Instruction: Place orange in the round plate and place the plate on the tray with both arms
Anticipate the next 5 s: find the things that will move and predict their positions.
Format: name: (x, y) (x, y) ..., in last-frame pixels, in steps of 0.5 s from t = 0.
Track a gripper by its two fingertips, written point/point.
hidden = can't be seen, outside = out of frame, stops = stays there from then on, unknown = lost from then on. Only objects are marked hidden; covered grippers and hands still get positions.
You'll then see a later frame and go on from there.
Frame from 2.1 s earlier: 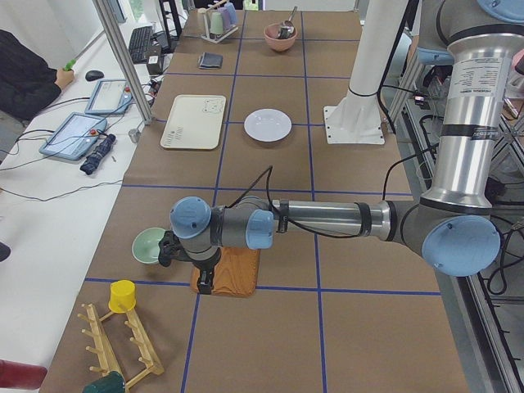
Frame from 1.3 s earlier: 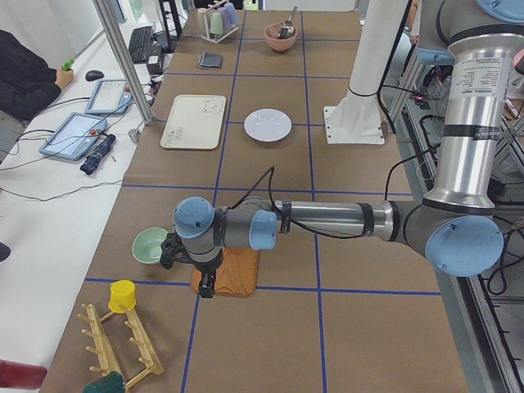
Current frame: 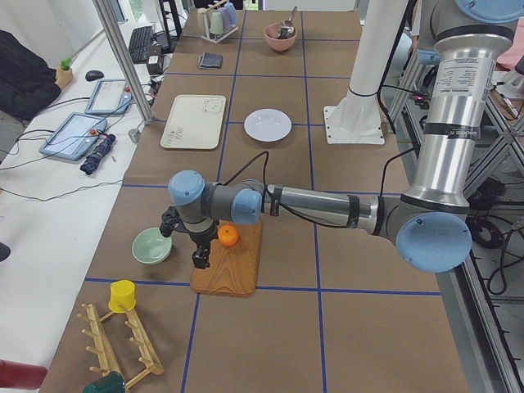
orange: (228, 235) (228, 235) (228, 235) (228, 235) (228, 235) (229, 235) (229, 235) (227, 228) (219, 204) (225, 148) (235, 117)
robot's left gripper: (207, 258)/(215, 233) (220, 235)/(224, 214) (222, 246)/(226, 225) (222, 248)/(226, 227) (226, 237)/(230, 216) (225, 240)/(229, 219) (227, 243)/(231, 222) (228, 244)/(231, 224) (221, 222)/(224, 206) (215, 156)/(215, 143) (242, 116)/(239, 106)

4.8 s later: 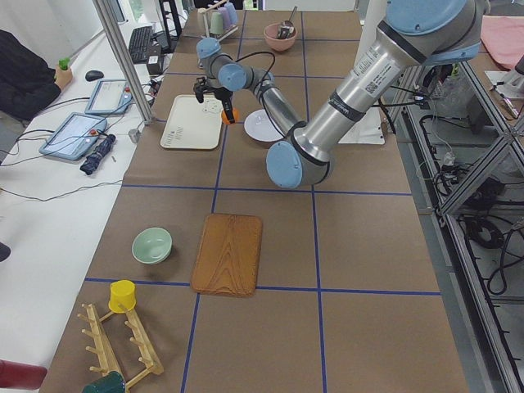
orange: (229, 116) (242, 119) (256, 121) (264, 124) (269, 126) stops
robot's left gripper: (230, 127)/(228, 115) (252, 119)/(250, 109) (261, 128)/(259, 118) (268, 130)/(267, 120) (266, 126)/(264, 112) (239, 123)/(238, 108) (204, 155)/(208, 139) (182, 182)/(188, 165) (177, 196)/(183, 177) (175, 200)/(180, 181) (175, 204)/(180, 185)
robot's right gripper: (256, 8)/(256, 2) (256, 9)/(256, 3) (255, 9)/(255, 3) (254, 9)/(255, 4) (253, 8)/(254, 3) (249, 13)/(250, 9) (244, 39)/(246, 35) (251, 74)/(252, 70) (257, 89)/(258, 87) (258, 101)/(260, 101) (264, 108)/(266, 108)

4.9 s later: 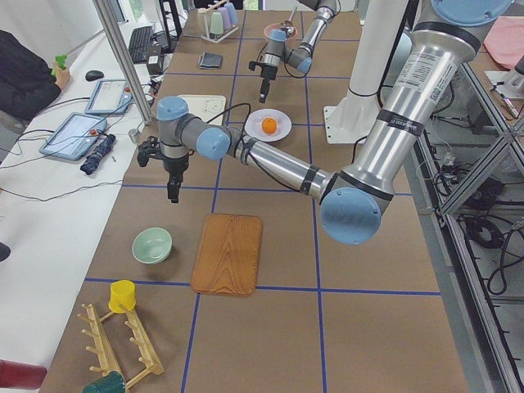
orange: (269, 126) (269, 126) (269, 126) (269, 127) (269, 127) (268, 128) (268, 129) (267, 131) (264, 138) (246, 129) (226, 117)
white round plate: (268, 124) (268, 124) (268, 125) (268, 125) (268, 126) (267, 128) (267, 130) (267, 132) (266, 133) (250, 123) (230, 111)
robot's left gripper: (175, 204)/(180, 185) (175, 207)/(179, 187) (175, 208)/(179, 188) (174, 209)/(178, 190) (173, 210)/(177, 191) (173, 211)/(177, 192) (173, 211)/(177, 193) stops
robot's right gripper: (263, 107)/(265, 107) (266, 111)/(268, 111) (268, 112)/(269, 113) (267, 115)/(269, 116) (267, 117)/(269, 117) (266, 119)/(268, 119) (266, 121)/(268, 121) (265, 122)/(267, 123) (266, 122)/(266, 122) (265, 116)/(266, 117) (240, 102)/(241, 102)

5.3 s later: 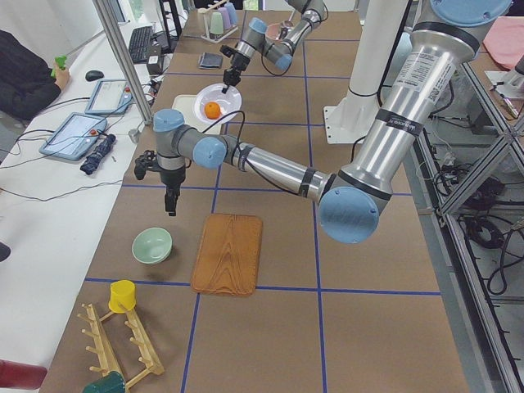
orange: (212, 110) (186, 112) (185, 115) (188, 119) stops
white round plate: (218, 103) (191, 105) (191, 109) (195, 114) stops
robot's left gripper: (172, 216)/(177, 197) (173, 220)/(177, 201) (172, 223)/(176, 205) (170, 225)/(174, 206) (170, 225)/(174, 207) (170, 225)/(174, 206) (170, 223)/(174, 204) (171, 223)/(175, 204) (179, 231)/(183, 211) (185, 246)/(192, 224) (191, 279)/(201, 253)
robot's right gripper: (217, 93)/(218, 93) (197, 94)/(198, 95) (194, 101)/(196, 101) (201, 108)/(202, 108) (202, 104)/(206, 104) (196, 92)/(206, 90) (202, 68)/(207, 61) (219, 31)/(220, 23) (240, 14)/(238, 5) (253, 9)/(250, 2) (257, 9)/(254, 2)

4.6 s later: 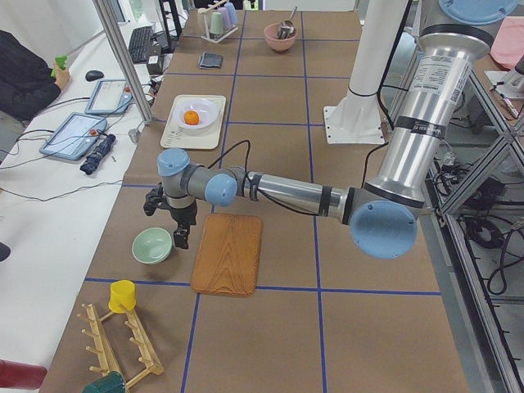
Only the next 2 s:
robot's left gripper: (186, 253)/(194, 230) (194, 285)/(204, 258) (201, 282)/(208, 253) stops

